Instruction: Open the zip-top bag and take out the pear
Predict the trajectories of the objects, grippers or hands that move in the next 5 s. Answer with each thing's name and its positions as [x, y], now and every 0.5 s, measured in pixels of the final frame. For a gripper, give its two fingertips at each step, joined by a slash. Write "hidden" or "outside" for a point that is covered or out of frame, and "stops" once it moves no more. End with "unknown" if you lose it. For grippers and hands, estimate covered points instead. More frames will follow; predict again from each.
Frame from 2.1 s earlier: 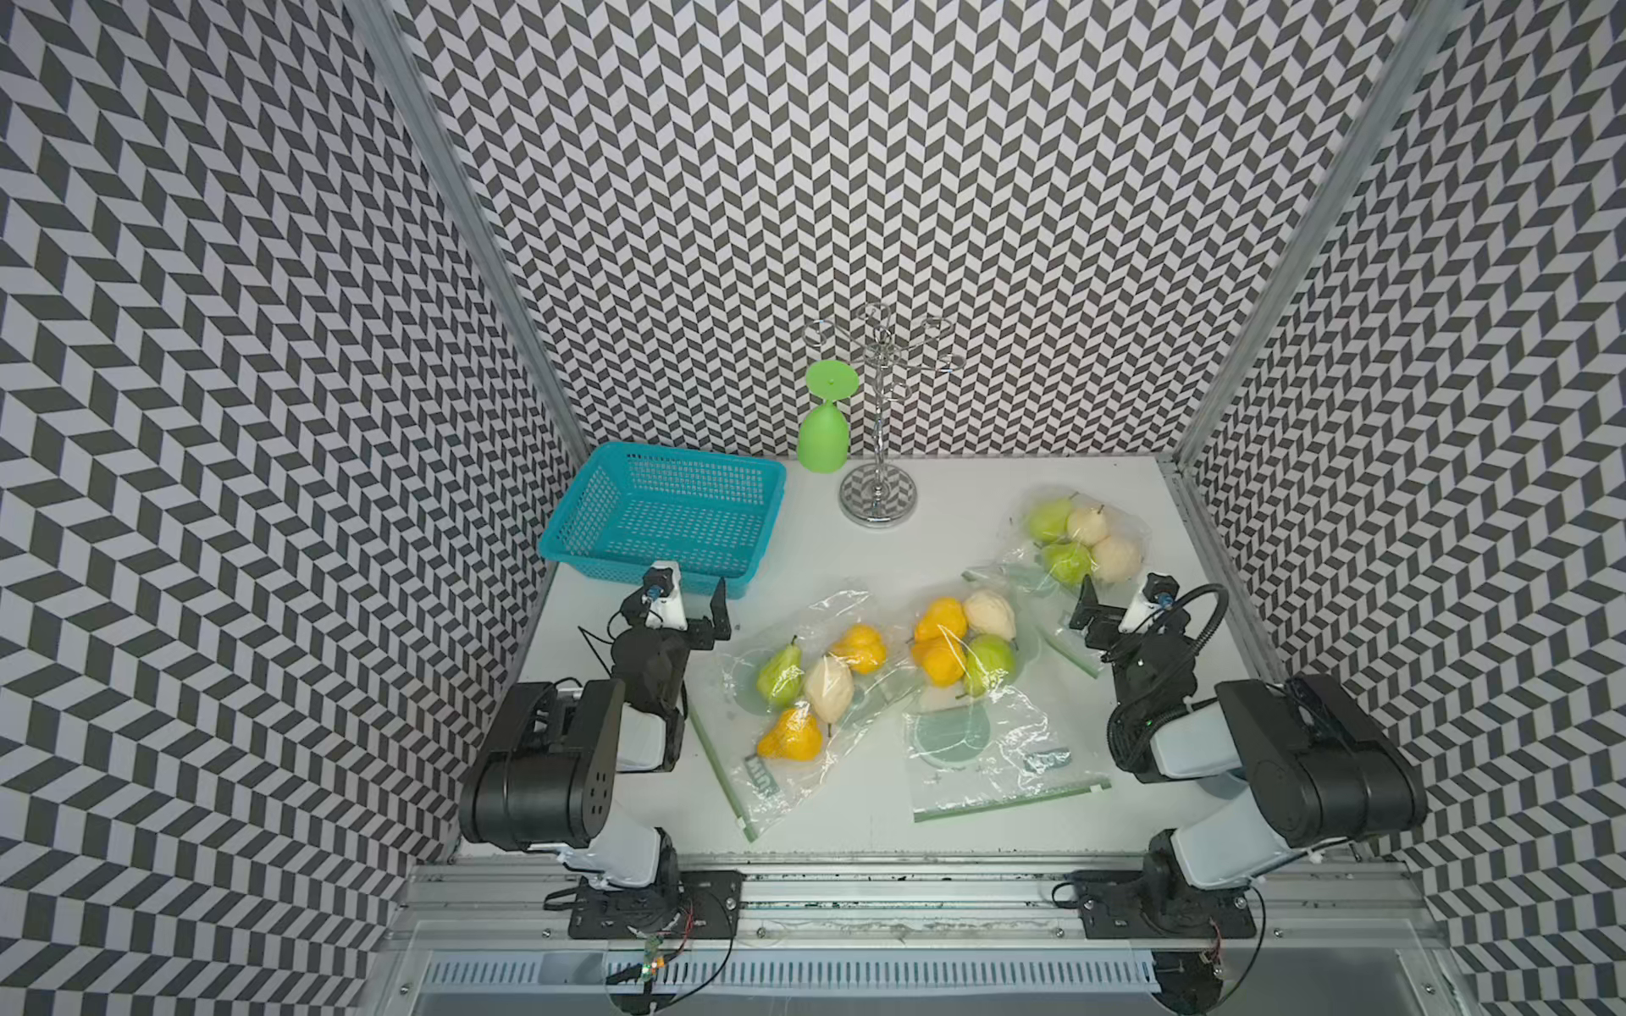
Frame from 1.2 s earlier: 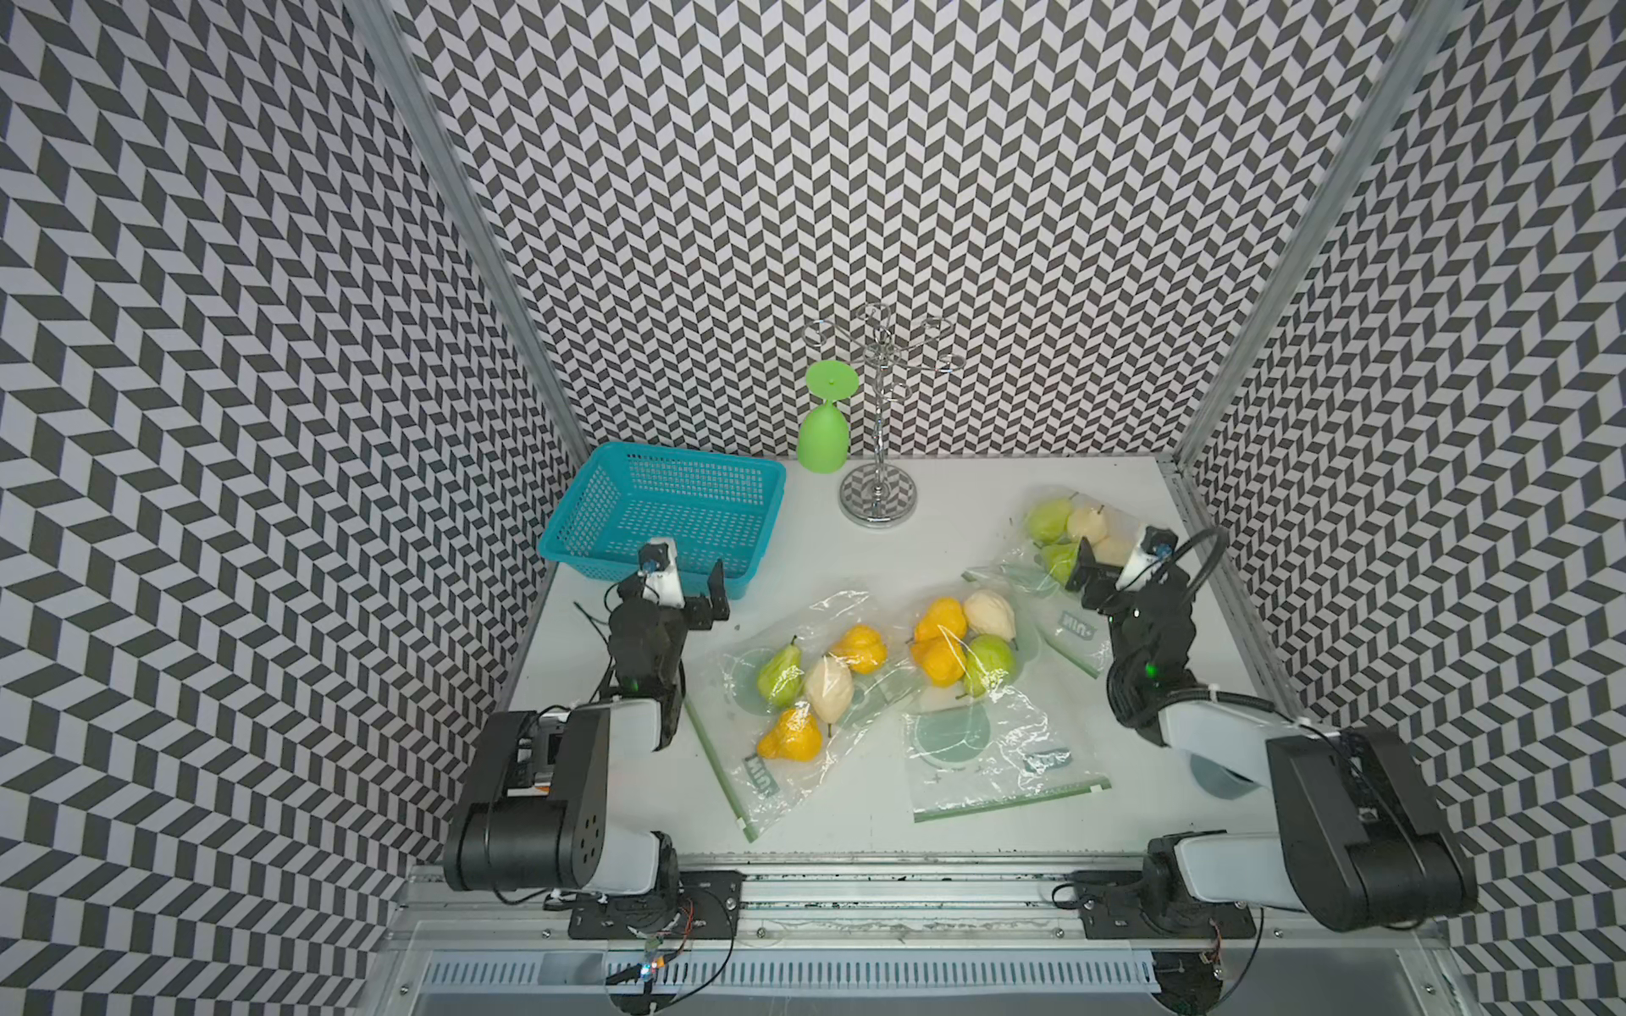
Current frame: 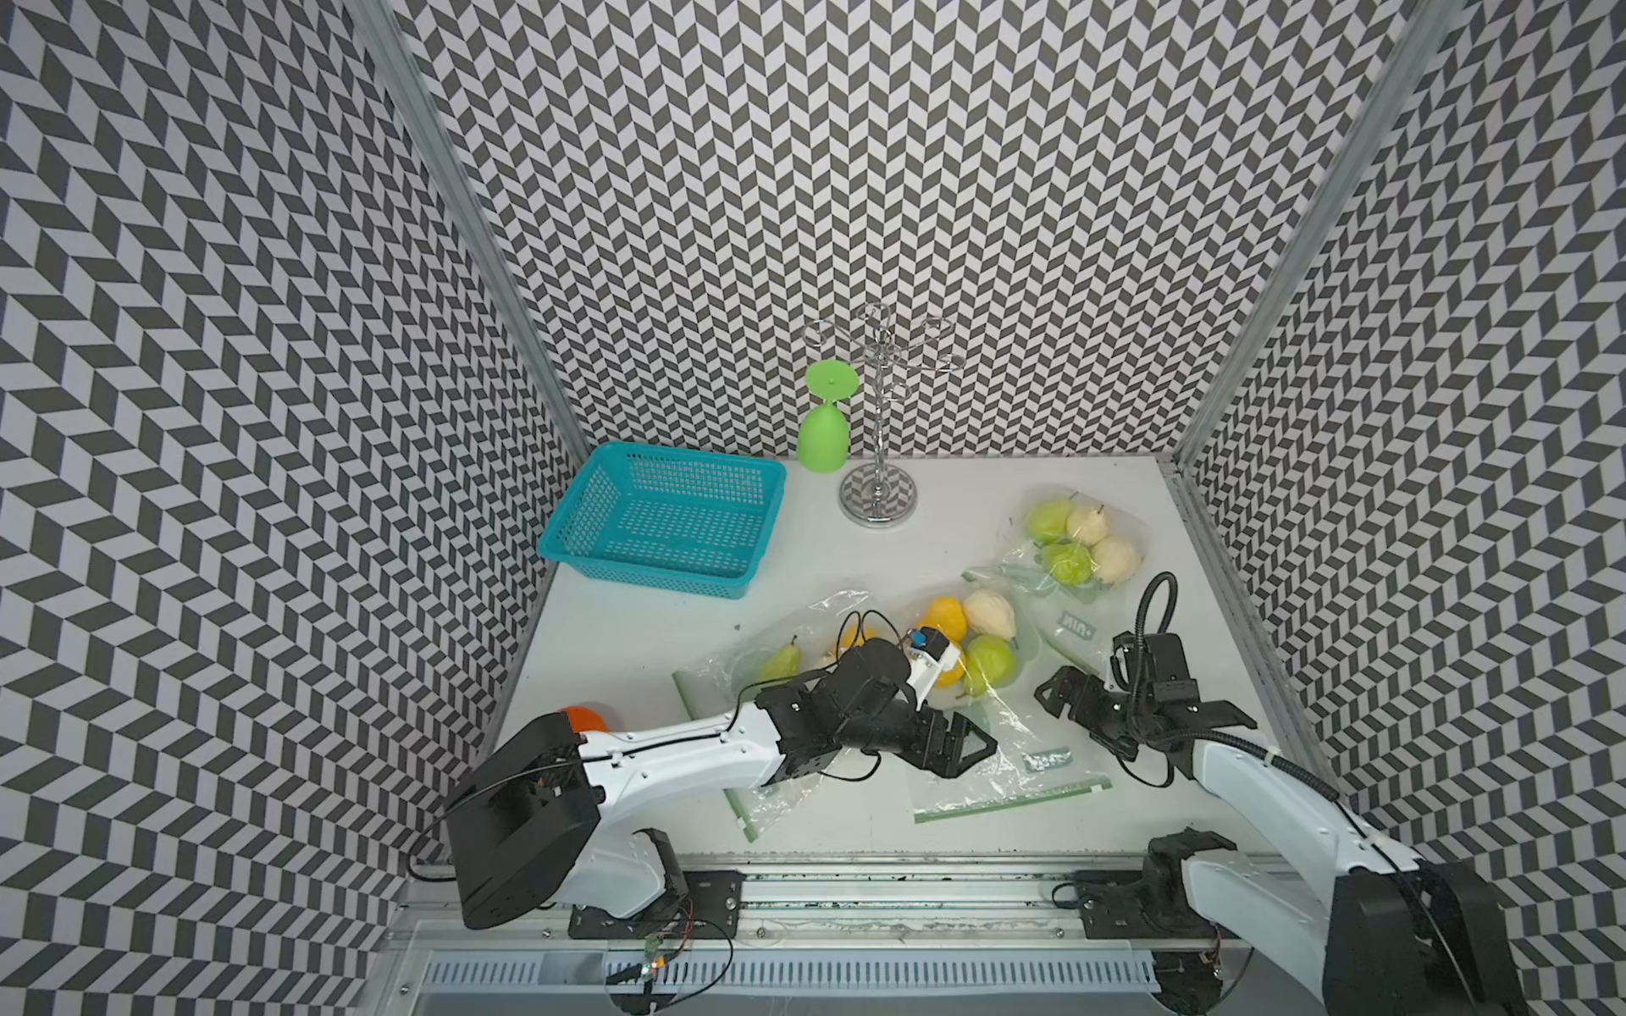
clear zip-top bag of fruit: [983, 704] [981, 698] [973, 686] [960, 681] [960, 674] [960, 668] [958, 638] stops
green pear: [988, 663] [988, 671] [986, 663] [978, 663] [976, 665] [978, 665] hidden [966, 645] [963, 650] stops
robot's left gripper: [947, 724]/[994, 746] [919, 694]/[961, 705] [985, 680]/[1025, 756] [1000, 757]/[1016, 813] [1007, 728]/[1018, 754] [1008, 724]/[1009, 726] [989, 649]/[990, 651] [963, 606]/[964, 607] [957, 612]/[958, 613] [953, 615]/[953, 617] [942, 610]/[943, 612]
robot's right gripper: [1038, 693]/[1087, 726] [1030, 729]/[1050, 744] [1020, 688]/[1022, 690] [1009, 678]/[1011, 680] [1009, 681]/[1010, 683] [1005, 673]/[1008, 682] [1020, 604]/[1036, 621] [1046, 597]/[1070, 576] [994, 601]/[1017, 571] [986, 596]/[1010, 565] [983, 605]/[993, 587]

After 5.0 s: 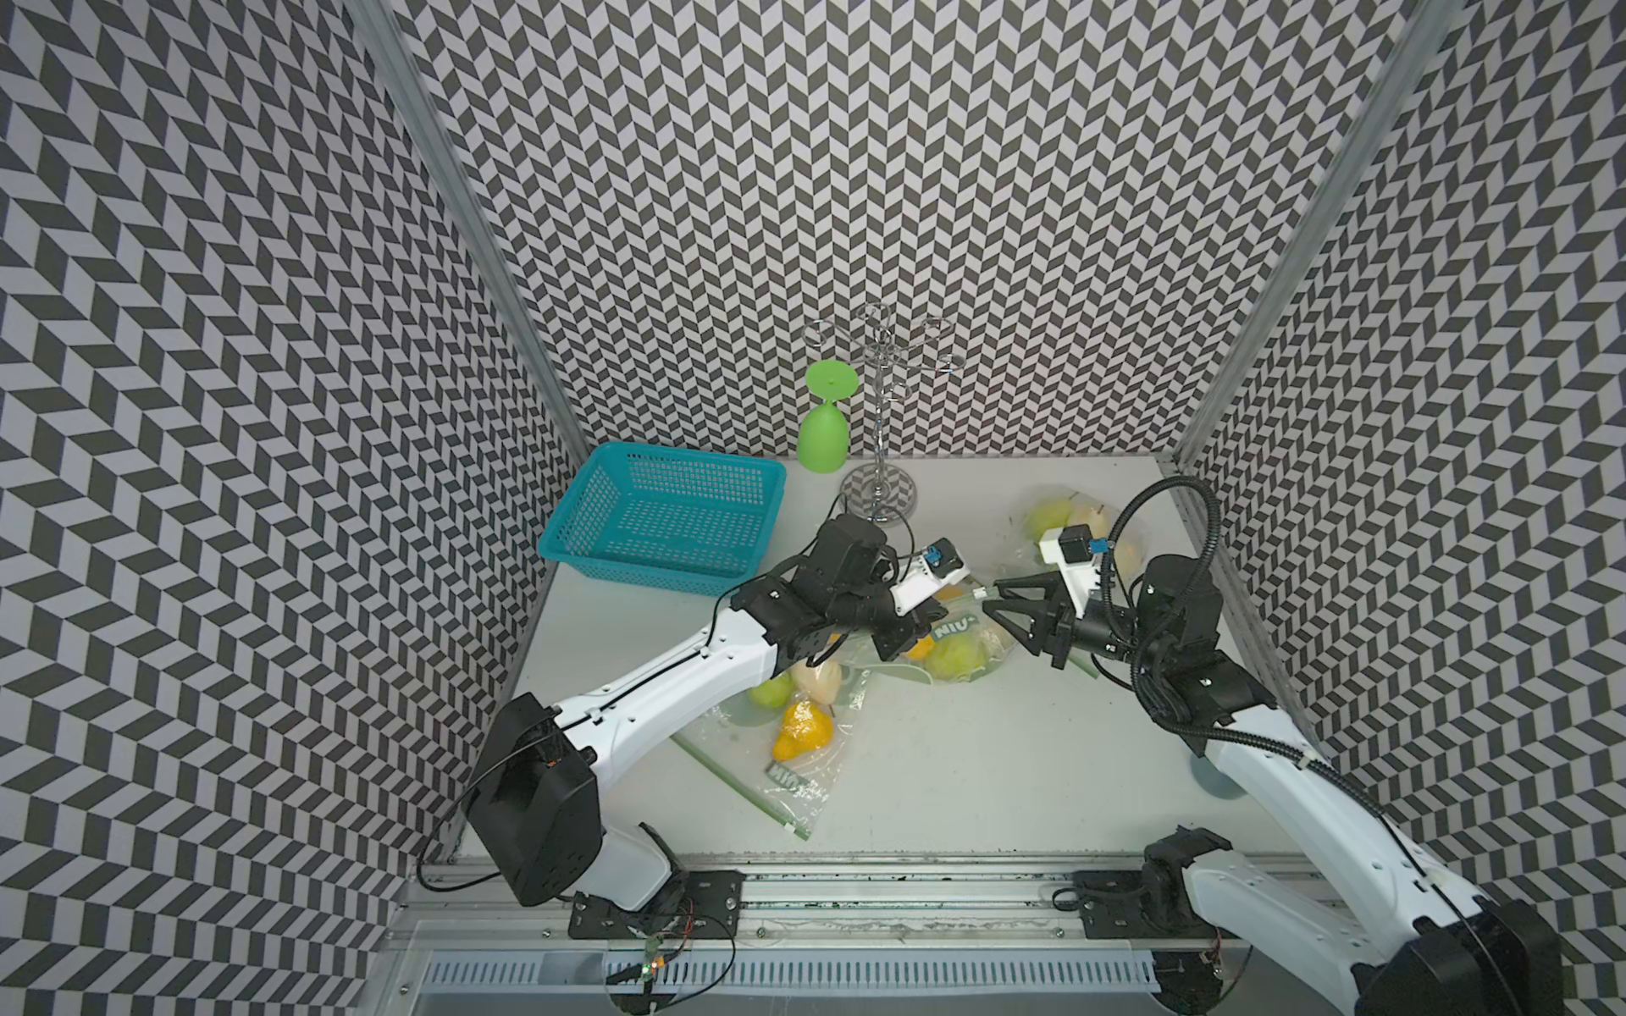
robot's left gripper: [942, 610]/[943, 612] [940, 606]/[941, 609] [961, 571]/[979, 619] [981, 584]/[988, 615] [980, 597]/[982, 603] [976, 593]/[978, 598] [861, 566]/[865, 570] [876, 580]/[880, 584] [923, 652]/[926, 657] [927, 666]/[930, 671] [936, 678]/[938, 683]
robot's right gripper: [983, 605]/[993, 587] [987, 596]/[989, 594] [988, 596]/[989, 594] [988, 597]/[989, 595] [987, 599]/[988, 597] [994, 593]/[996, 592] [1050, 561]/[1052, 560] [1050, 579]/[1051, 578] [993, 618]/[1008, 611] [997, 640]/[1015, 641] [986, 629]/[1008, 637]

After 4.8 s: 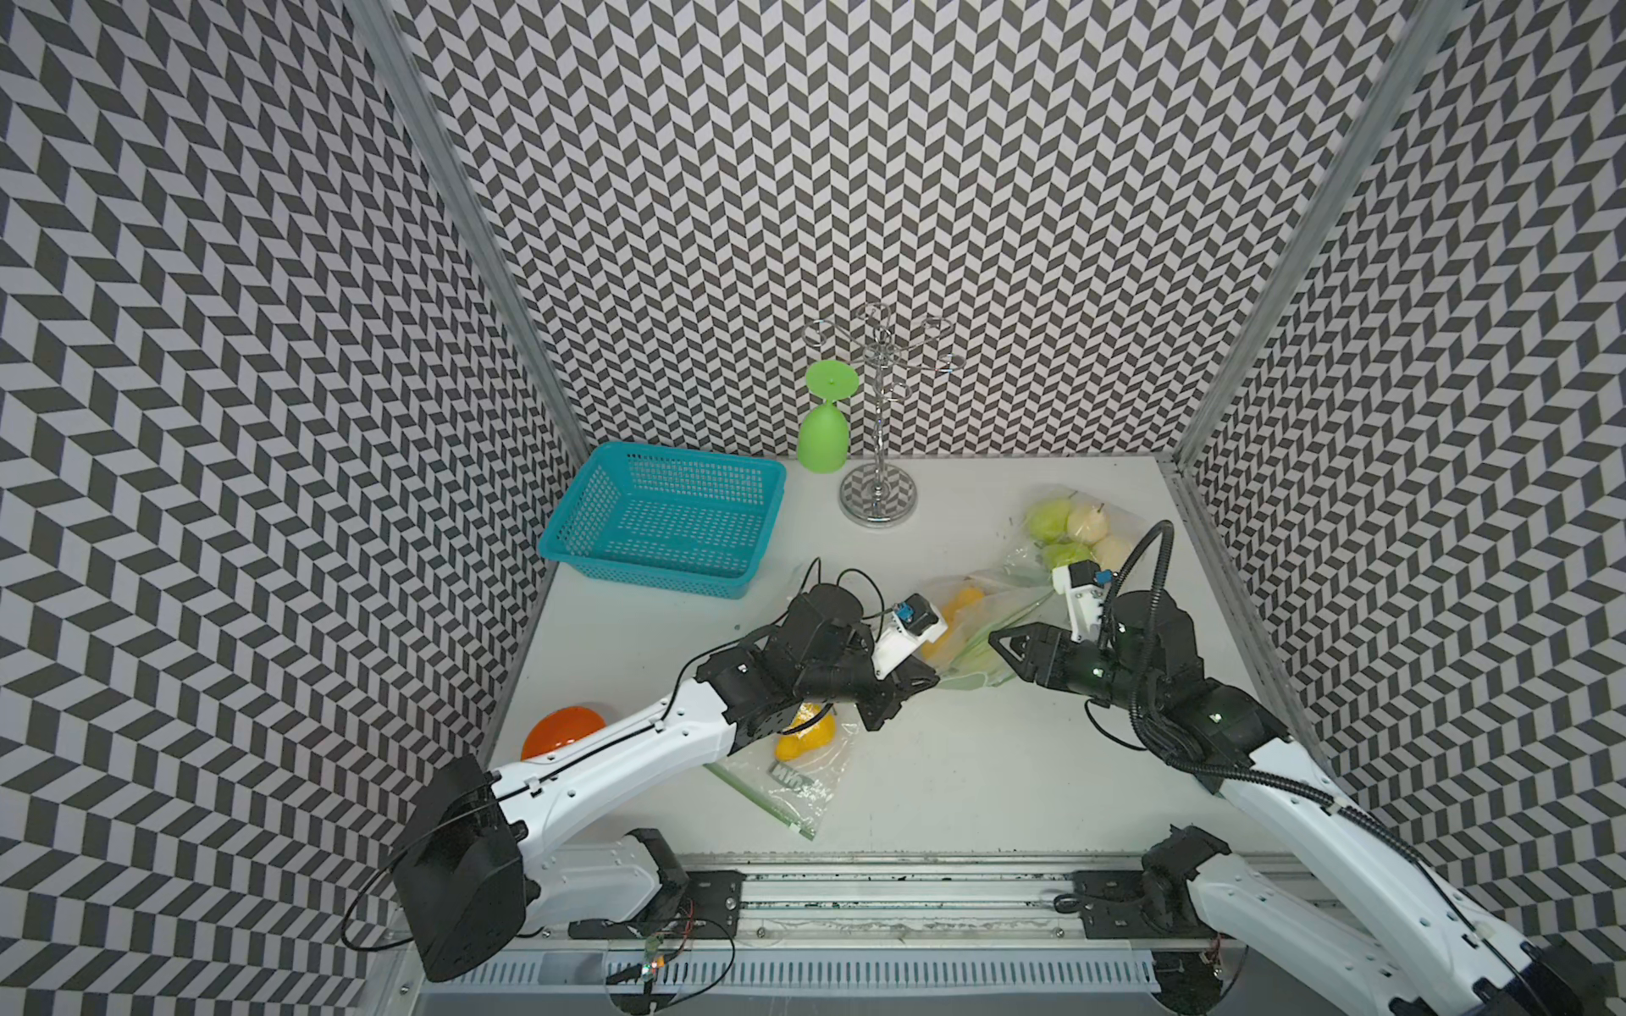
robot's left gripper: [934, 675]/[936, 680] [936, 679]/[939, 684] [932, 675]/[935, 680] [930, 672]/[933, 677] [930, 672]/[932, 677] [929, 675]/[932, 680] [930, 678]/[933, 683] [931, 679]/[933, 684] [979, 632]/[993, 677] stops

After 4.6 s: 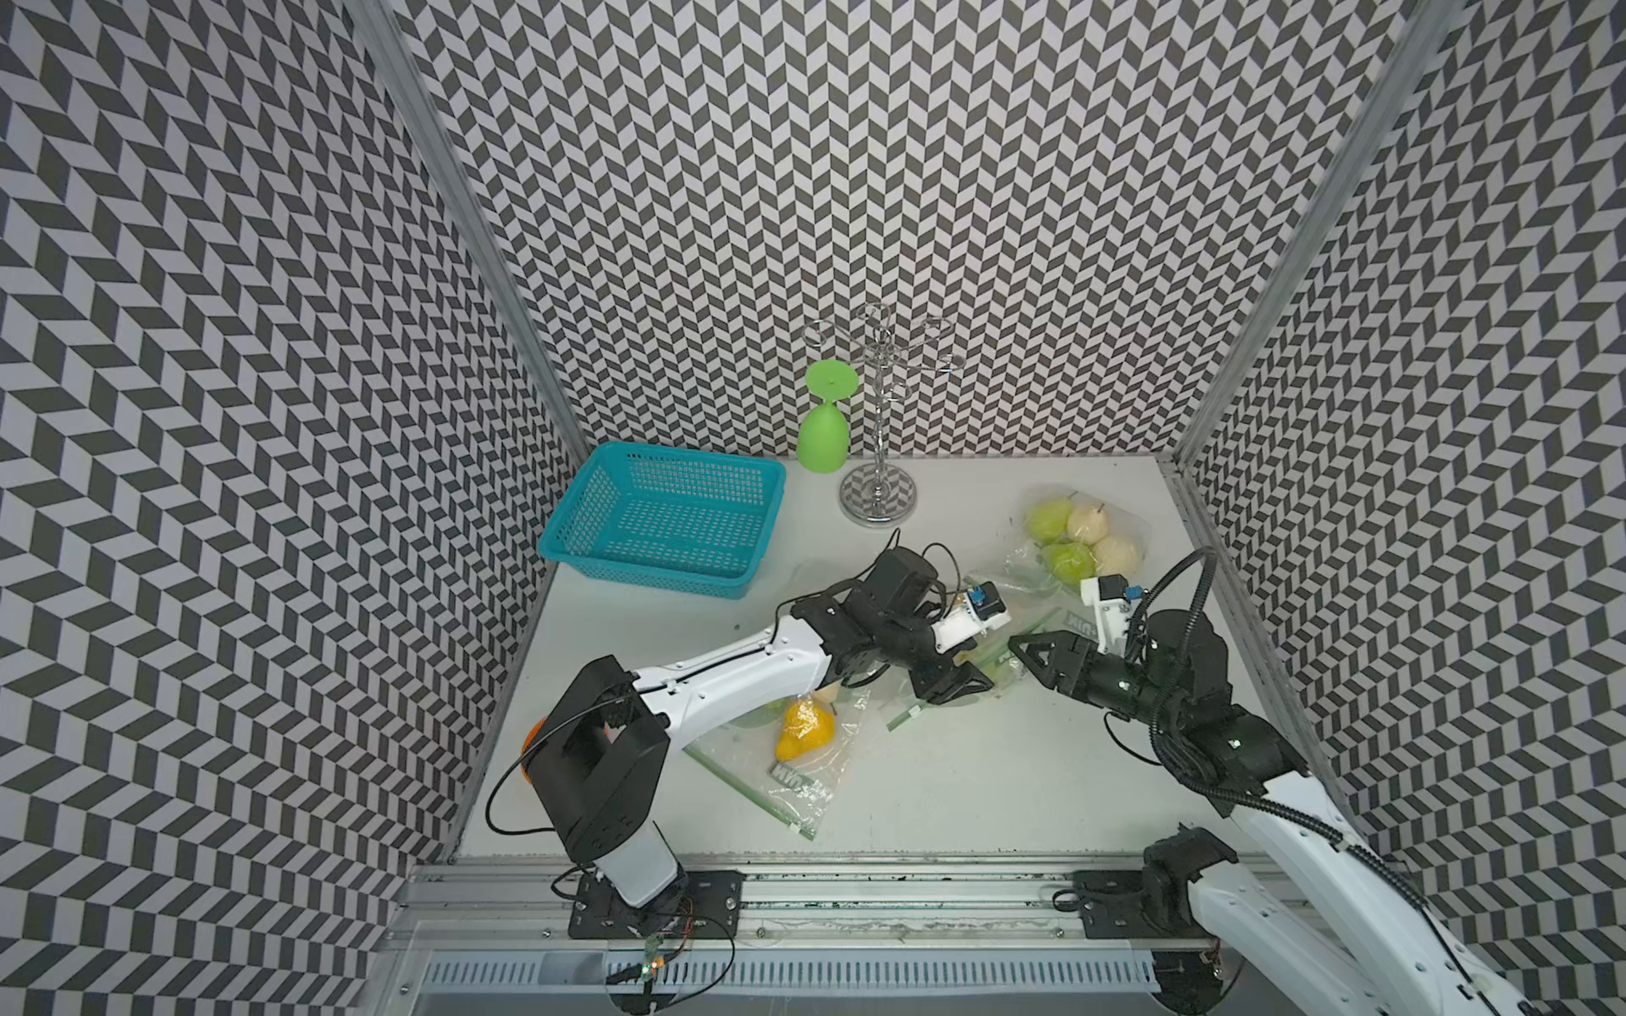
green pear: [981, 658] [978, 661] [976, 665] [976, 665] [976, 665] [976, 665] [983, 661] [993, 656] [968, 681] [958, 681] [948, 678]
robot's left gripper: [975, 646]/[990, 685] [978, 638]/[991, 677] [976, 646]/[990, 689] [971, 640]/[985, 677] [976, 655]/[979, 662] [983, 668]/[983, 670] [981, 608]/[982, 609] [1057, 482]/[1058, 484] [986, 573]/[987, 574] [933, 599]/[934, 600] [907, 620]/[921, 630]
robot's right gripper: [1011, 641]/[1027, 649] [1013, 649]/[1032, 659] [1013, 650]/[1031, 659] [1013, 650]/[1031, 659] [1011, 656]/[1028, 664] [999, 662]/[1007, 667] [1008, 664]/[1010, 664] [1042, 605]/[1044, 606] [942, 719]/[953, 721] [965, 642]/[995, 645] [964, 628]/[992, 639]

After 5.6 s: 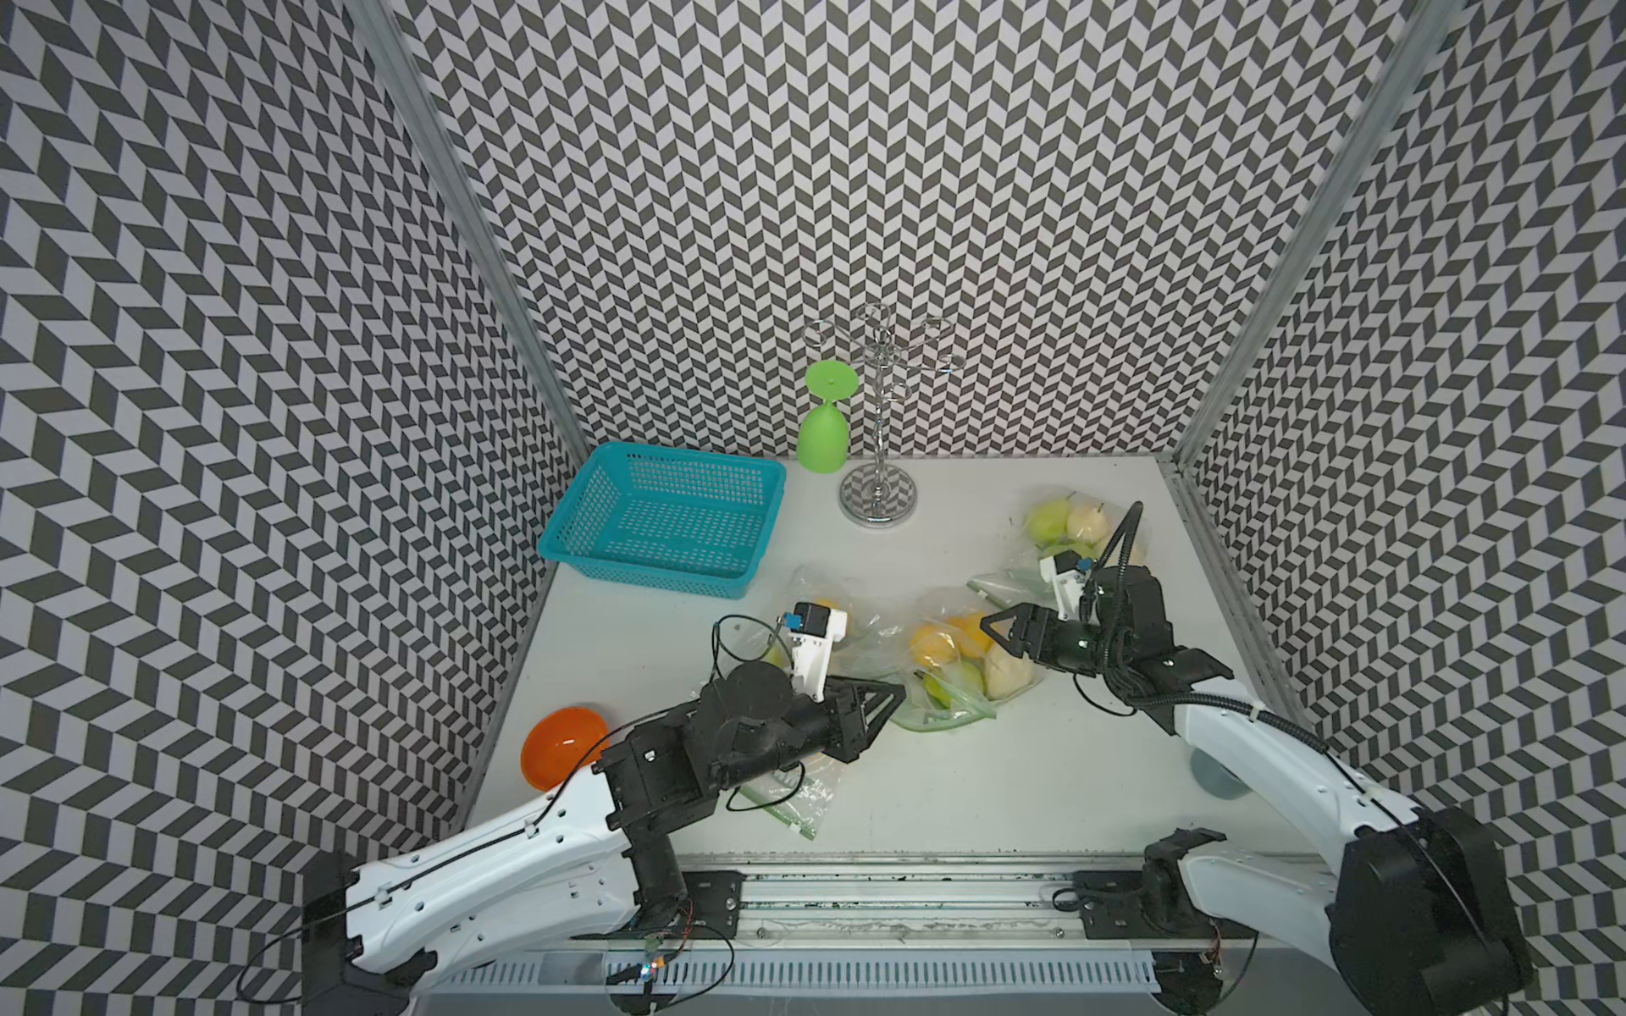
green pear: [955, 683] [955, 682] [956, 680] [958, 681] [955, 688] [950, 691] [945, 691] [940, 691] [930, 692] [921, 693] [917, 694]
robot's left gripper: [889, 687]/[903, 690] [905, 725]/[912, 726] [923, 679]/[930, 679] [898, 681]/[925, 683] [895, 684]/[930, 689] [890, 698]/[932, 703] [878, 693]/[930, 697] stops
robot's right gripper: [983, 622]/[1010, 633] [998, 617]/[1026, 627] [1003, 631]/[1033, 641] [1005, 665]/[1035, 675] [969, 643]/[977, 645] [965, 678]/[970, 679] [955, 691]/[957, 691] [958, 655]/[960, 655] [932, 664]/[933, 664] stops

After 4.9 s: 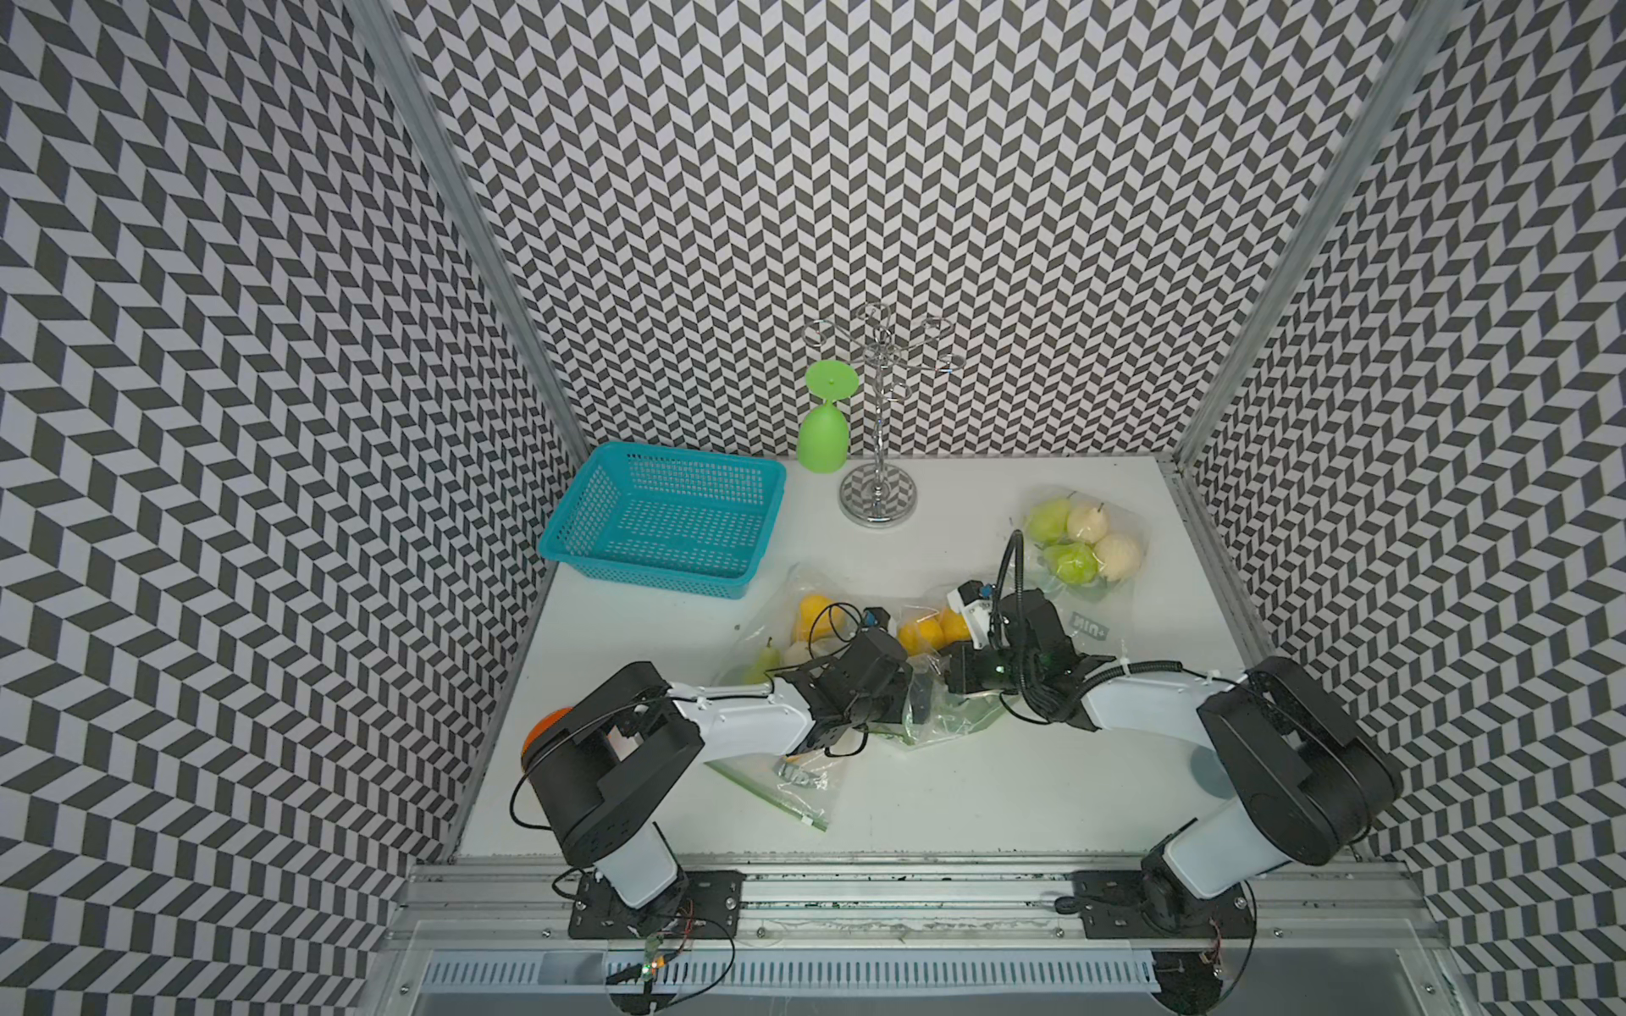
robot's right gripper: [922, 666]/[924, 666] [925, 678]/[927, 678] [944, 674]/[946, 674] [961, 661]/[963, 662] [974, 653]/[977, 654] [1025, 656]/[1028, 657] [963, 643]/[972, 643] [936, 685]/[939, 685] stops

